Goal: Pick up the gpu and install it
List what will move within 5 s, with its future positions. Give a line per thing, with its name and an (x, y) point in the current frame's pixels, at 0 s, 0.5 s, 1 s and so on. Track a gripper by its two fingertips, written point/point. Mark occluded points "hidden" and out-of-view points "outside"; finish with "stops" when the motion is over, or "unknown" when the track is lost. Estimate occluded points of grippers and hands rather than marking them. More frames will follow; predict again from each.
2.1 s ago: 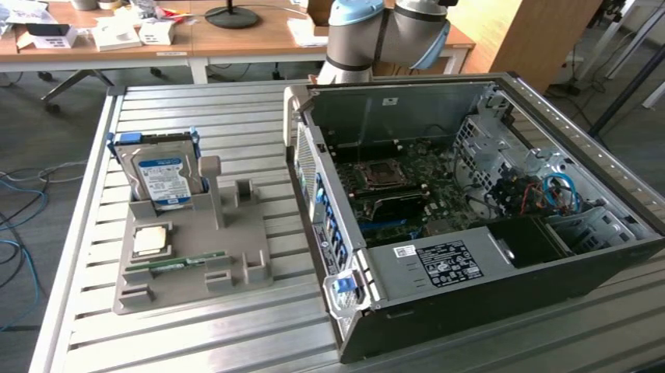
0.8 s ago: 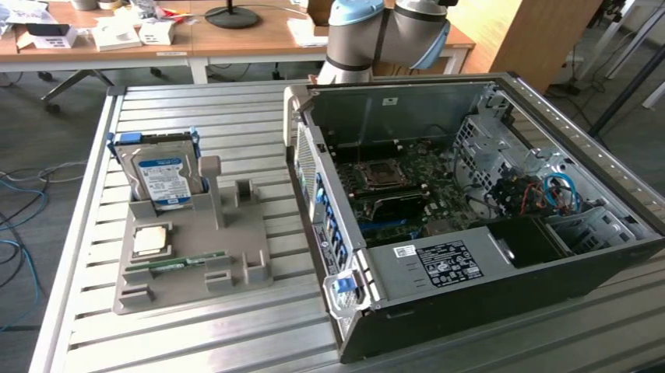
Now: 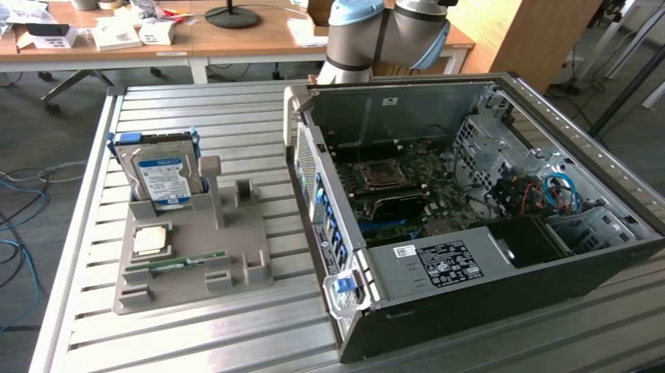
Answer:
gripper: (440, 1)/(441, 1) (439, 7)/(439, 7) (436, 16)/(436, 16) (432, 24)/(433, 24) (429, 32)/(430, 32) (427, 40)/(427, 40) (424, 48)/(424, 48) (422, 55)/(422, 56) (419, 63)/(419, 63) (417, 70)/(417, 70) (415, 77)/(415, 77)

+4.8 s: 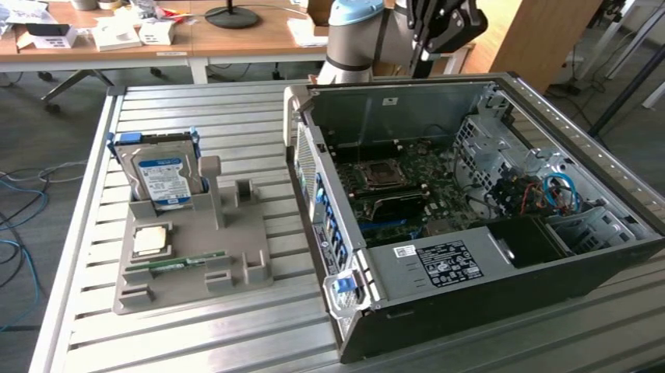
gripper: (416, 74)/(416, 74) (414, 81)/(414, 81) (412, 87)/(412, 87) (410, 94)/(410, 94) (408, 100)/(408, 100) (406, 106)/(406, 106) (404, 112)/(404, 112) (402, 118)/(403, 118) (401, 123)/(401, 123) stops

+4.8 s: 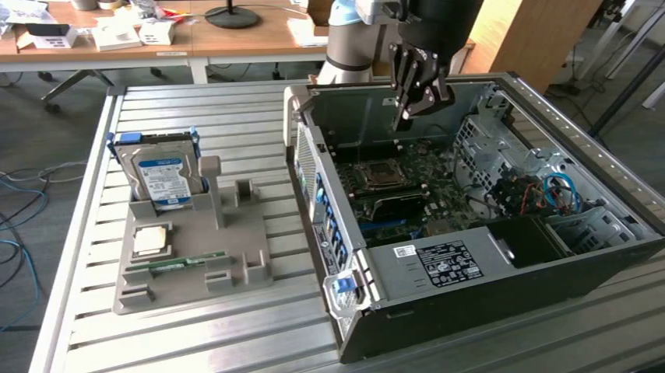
gripper: (399, 128)/(400, 128) (399, 128)/(400, 128) (399, 128)/(399, 128) (399, 130)/(399, 131) (397, 136)/(397, 136) (396, 141)/(396, 141) (394, 146)/(394, 146) (393, 151)/(393, 151) (391, 155)/(392, 155) (390, 158)/(391, 158) (389, 162)/(390, 162)

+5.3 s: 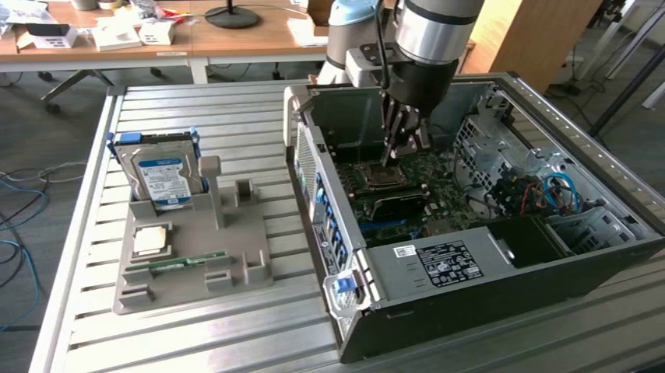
gripper: (389, 164)/(389, 164) (388, 166)/(388, 166) (388, 166)/(388, 166) (388, 166)/(388, 166) (388, 167)/(388, 167) (387, 170)/(387, 170) (386, 173)/(386, 173) (385, 175)/(386, 176) stops

